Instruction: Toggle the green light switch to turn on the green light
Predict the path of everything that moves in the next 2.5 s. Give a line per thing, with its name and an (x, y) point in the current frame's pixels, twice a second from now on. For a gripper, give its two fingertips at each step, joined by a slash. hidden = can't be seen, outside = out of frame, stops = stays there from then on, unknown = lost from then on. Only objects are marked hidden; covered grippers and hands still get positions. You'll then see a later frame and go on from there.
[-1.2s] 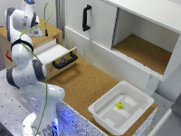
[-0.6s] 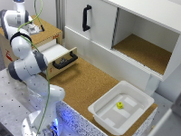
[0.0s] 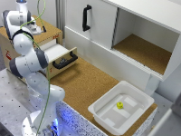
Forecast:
gripper: (25, 37)/(24, 37) (25, 37)/(25, 37) (26, 36)/(26, 36) (30, 25)/(28, 24) (41, 27)/(31, 23) (50, 32)/(41, 27)

